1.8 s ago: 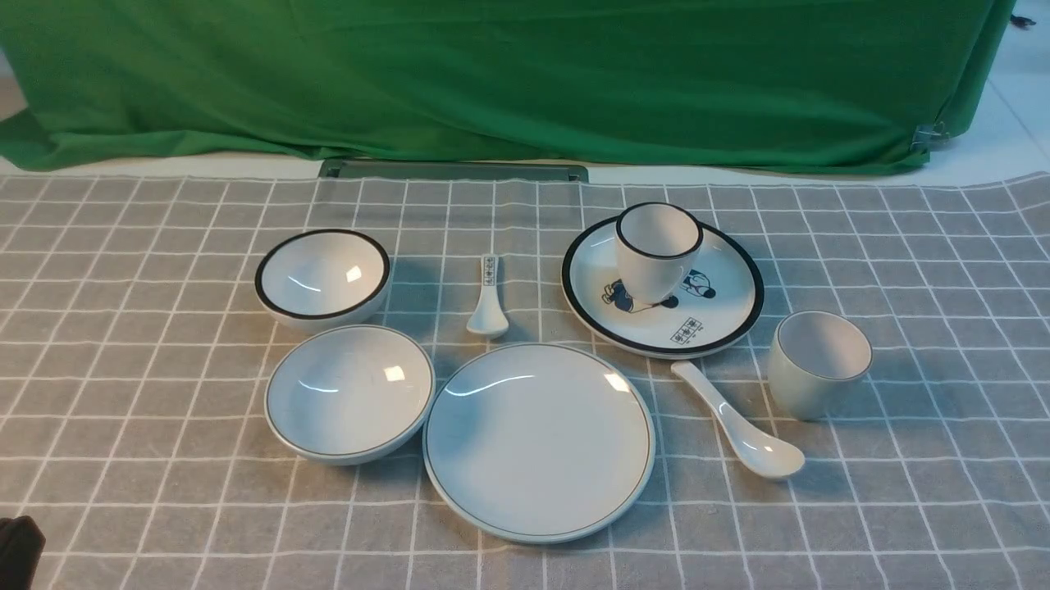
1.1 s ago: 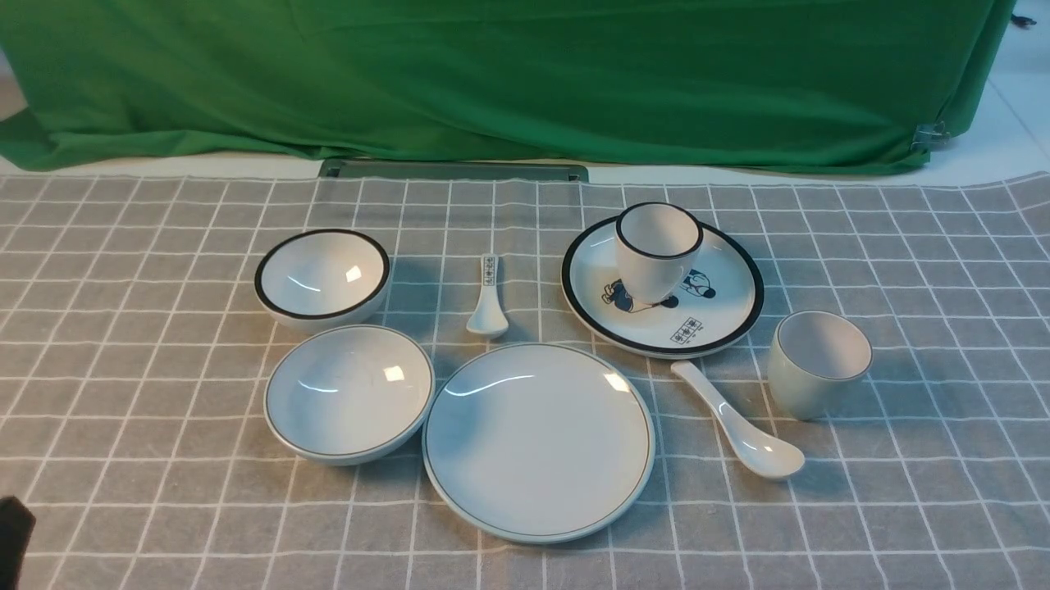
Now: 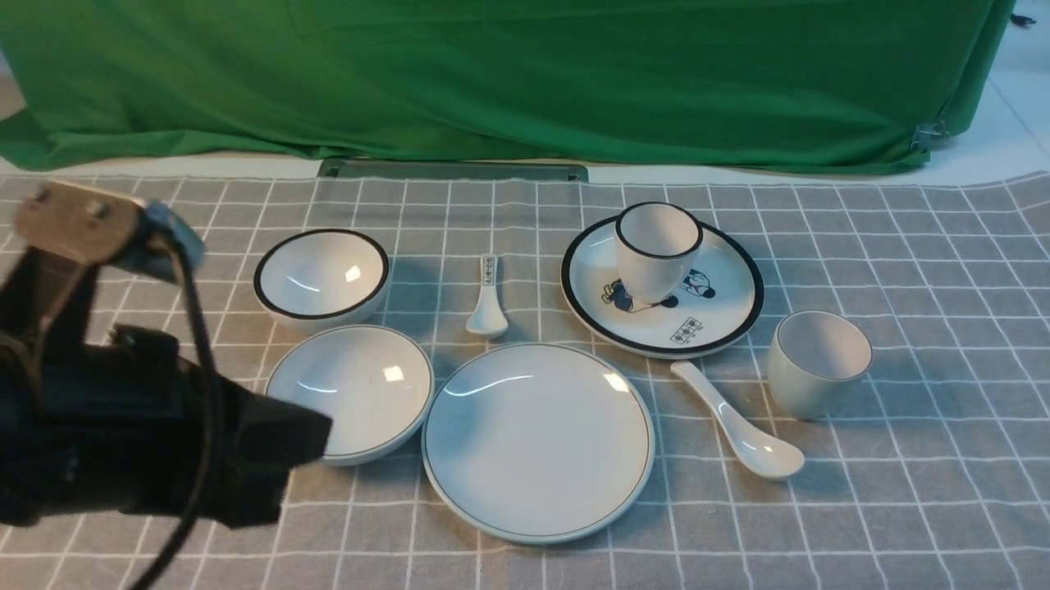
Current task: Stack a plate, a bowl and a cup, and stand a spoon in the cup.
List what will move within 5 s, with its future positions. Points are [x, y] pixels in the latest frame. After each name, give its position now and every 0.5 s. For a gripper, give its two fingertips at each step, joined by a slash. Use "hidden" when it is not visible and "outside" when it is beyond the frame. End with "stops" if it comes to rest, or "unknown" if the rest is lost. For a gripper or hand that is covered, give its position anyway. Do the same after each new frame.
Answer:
white bowl with thin rim line: [349, 395] [349, 395] [349, 395] [349, 394] [345, 391] [468, 393] [524, 410] [540, 430] [544, 437] stops
robot's left gripper: [302, 424]/[304, 425] [328, 488]/[330, 489] [389, 431]/[397, 441] [370, 422]/[395, 474] [387, 442]/[389, 448] [484, 436]/[485, 440] [569, 471]/[570, 474] [578, 480]/[592, 515] [575, 287]/[589, 304] [307, 394]/[307, 394] [247, 452]/[249, 454]
robot's right gripper: outside outside [1007, 371]/[1016, 365] [1008, 390]/[1017, 382] [1016, 395]/[1028, 385] [1032, 386]/[1047, 374] [1031, 384]/[1047, 371] [985, 405]/[1039, 370] [769, 315]/[819, 290] [698, 344]/[738, 318] [720, 334]/[727, 328]

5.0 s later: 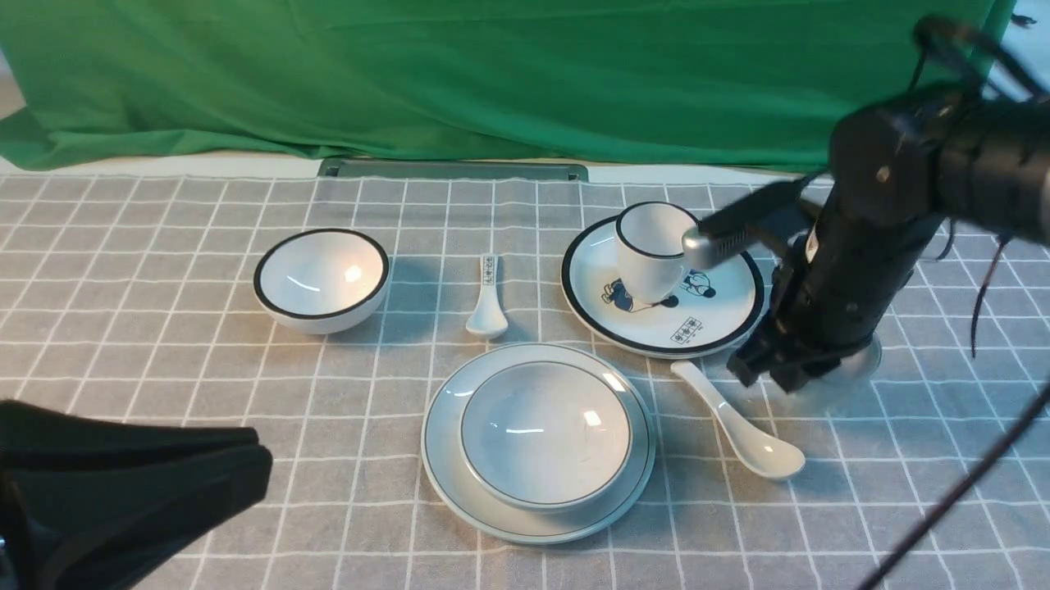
plain white cup: [829, 357] [617, 388] [569, 411] [550, 413] stops
large plain white spoon: [740, 424] [740, 424] [740, 424] [740, 424] [740, 424] [740, 424] [740, 424] [763, 403] [545, 297] [534, 331] [535, 359]
robot's left gripper: [247, 452]/[249, 454] [242, 457]/[244, 459] [242, 457]/[244, 459] [243, 458]/[244, 460] [243, 432]/[245, 434] [244, 429]/[245, 431] [245, 445]/[246, 447] [244, 452]/[246, 455] [244, 382]/[246, 385] stops
robot's right gripper: [720, 334]/[727, 328] [502, 358]/[510, 350] [459, 403]/[467, 395] [426, 387]/[479, 343] [691, 343]/[727, 317] [640, 366]/[671, 341] [639, 373]/[665, 353] [653, 317]/[668, 306] [499, 200]/[524, 187] [486, 244]/[508, 233] [468, 268]/[519, 242]

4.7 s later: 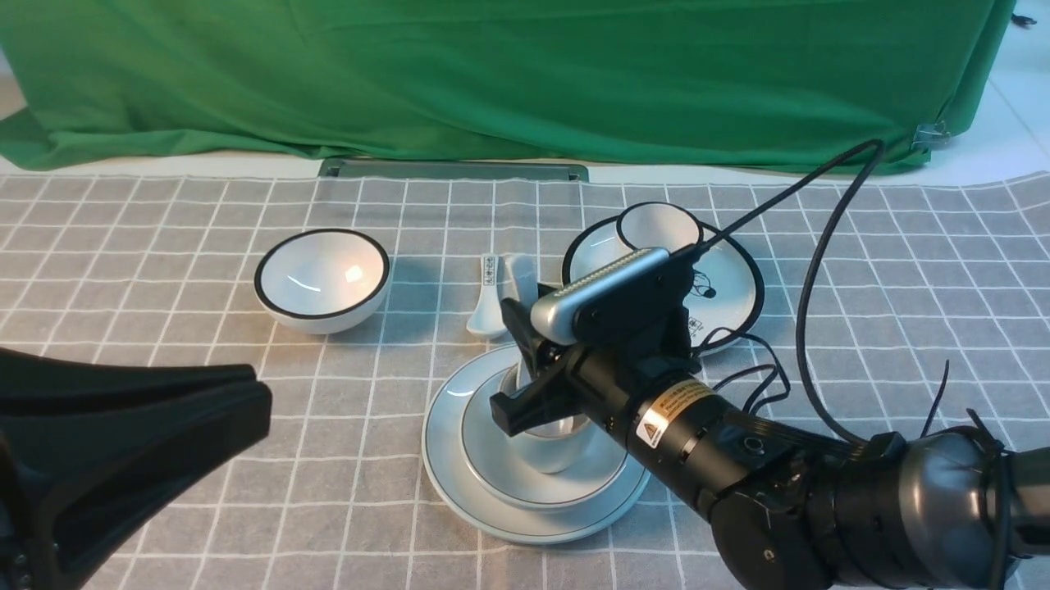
large plain white spoon: [536, 346] [535, 367] stops
robot's left gripper: [246, 388]/[248, 390] [164, 407]/[166, 409] [177, 534]/[178, 537] outside outside outside outside outside outside outside outside
robot's right gripper: [479, 267]/[508, 252] [491, 285]/[533, 258] [699, 420]/[704, 413] [712, 371]/[721, 360] outside outside outside outside stops

